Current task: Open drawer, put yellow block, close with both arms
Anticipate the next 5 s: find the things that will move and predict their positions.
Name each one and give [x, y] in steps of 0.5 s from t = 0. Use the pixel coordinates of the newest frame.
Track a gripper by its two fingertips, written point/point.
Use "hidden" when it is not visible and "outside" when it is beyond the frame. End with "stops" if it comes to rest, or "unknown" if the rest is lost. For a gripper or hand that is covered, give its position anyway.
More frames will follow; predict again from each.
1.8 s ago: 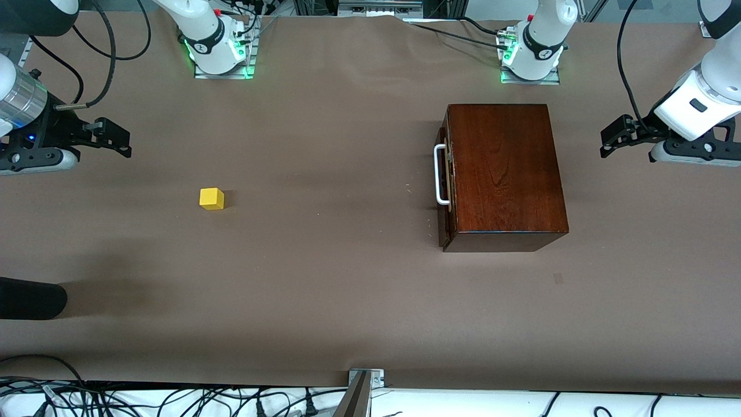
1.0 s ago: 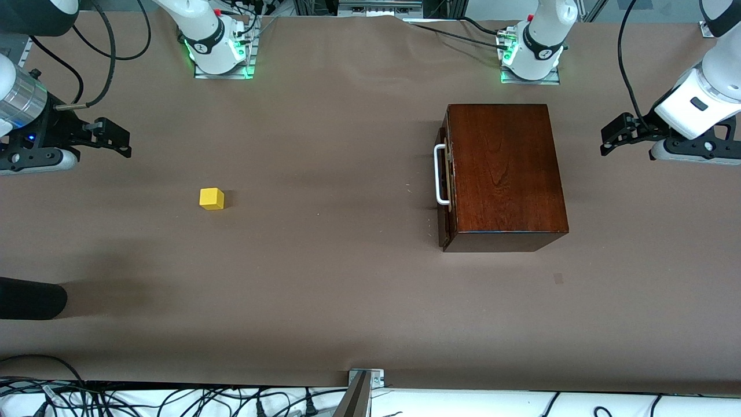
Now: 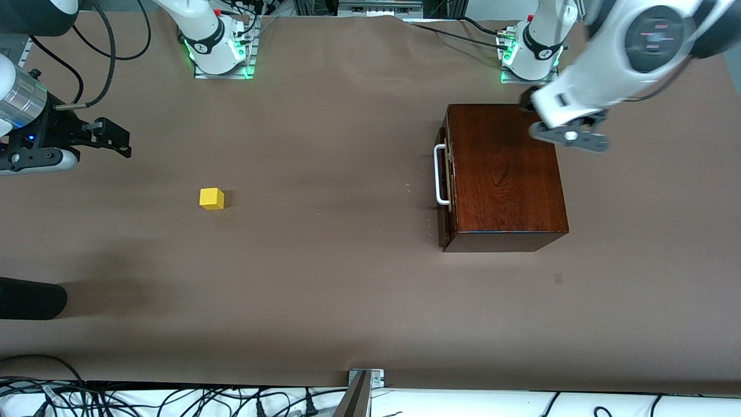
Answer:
wooden drawer with white handle: [496, 176] [496, 176] [496, 176] [496, 176] [496, 176] [496, 176] [496, 176] [494, 176] [485, 176] [468, 176] [457, 176]
robot's left gripper: [527, 111]/[568, 121] [455, 138]/[493, 142] [419, 158]/[454, 160] [412, 164]/[445, 165] [411, 165]/[444, 166] [410, 165]/[442, 165] [407, 163]/[439, 162] [406, 163]/[437, 161] [394, 165]/[425, 164] [381, 165]/[412, 164] [364, 166]/[396, 165]
robot's right gripper: [81, 158]/[128, 154] [81, 158]/[128, 154] [81, 158]/[128, 154] [81, 158]/[128, 154] [78, 163]/[126, 159] [84, 181]/[131, 177] [109, 194]/[152, 191] [128, 196]/[168, 192] [150, 203]/[187, 199] [170, 201]/[203, 198] [183, 195]/[214, 192]

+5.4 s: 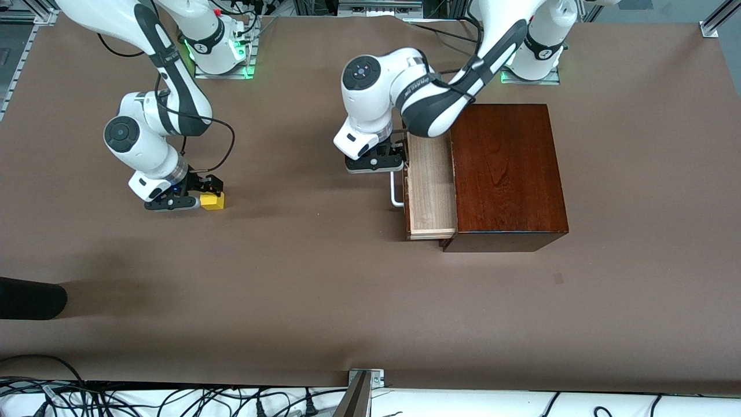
yellow block: [212, 198] [212, 198] [211, 199] [213, 200] [248, 190] [313, 171] [380, 146] [415, 139] [424, 147] [427, 155] [425, 159]
robot's left gripper: [362, 164]/[395, 162] [403, 155]/[441, 153] [484, 168]/[528, 171] [551, 170]/[596, 170] [606, 153]/[652, 155] [602, 157]/[647, 158] [599, 156]/[644, 158] stops
robot's right gripper: [187, 197]/[217, 194] [192, 199]/[219, 197] [198, 201]/[217, 200] [202, 202]/[220, 200] [229, 196]/[249, 191] [301, 173]/[321, 166] [374, 142]/[391, 130] [417, 149]/[423, 133] [425, 151]/[426, 135] [428, 163]/[427, 148] [427, 167]/[425, 151]

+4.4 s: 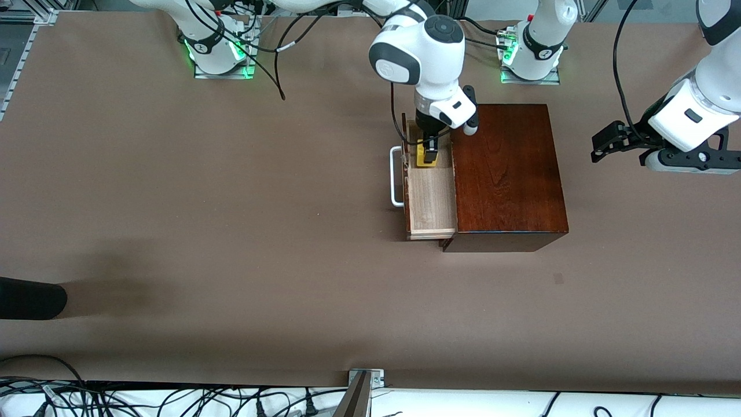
robot's left gripper: [596, 156]/[641, 158] [595, 155]/[641, 158] [595, 155]/[641, 158] [595, 155]/[641, 158] [595, 155]/[641, 158] [594, 152]/[639, 154] [574, 136]/[618, 142] [521, 115]/[560, 137] [443, 109]/[468, 139] [399, 124]/[416, 157] [377, 141]/[377, 175]
robot's right gripper: [428, 161]/[427, 145] [427, 166]/[426, 151] [425, 168]/[424, 152] [422, 170]/[421, 155] [423, 174]/[421, 147] [398, 176]/[406, 145] [268, 227]/[302, 191] [133, 222]/[178, 194] [109, 162]/[156, 147] [95, 160]/[142, 150] [90, 159]/[138, 152]

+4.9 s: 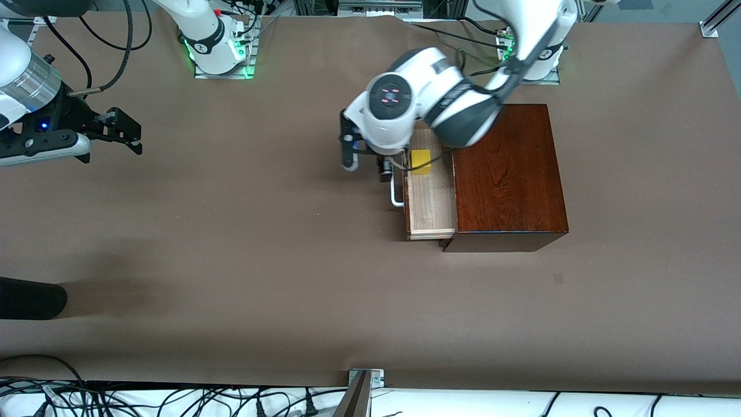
wooden drawer with white handle: [453, 176] [459, 176] [465, 176] [481, 176] [495, 176] stops
robot's left gripper: [383, 139]/[384, 173] [381, 152]/[377, 183] [401, 147]/[398, 178] [423, 147]/[421, 178] [436, 150]/[436, 183] [429, 147]/[430, 181] [493, 161]/[507, 200] [580, 169]/[614, 205] [618, 147]/[668, 157] [606, 160]/[653, 163] [605, 159]/[651, 159]

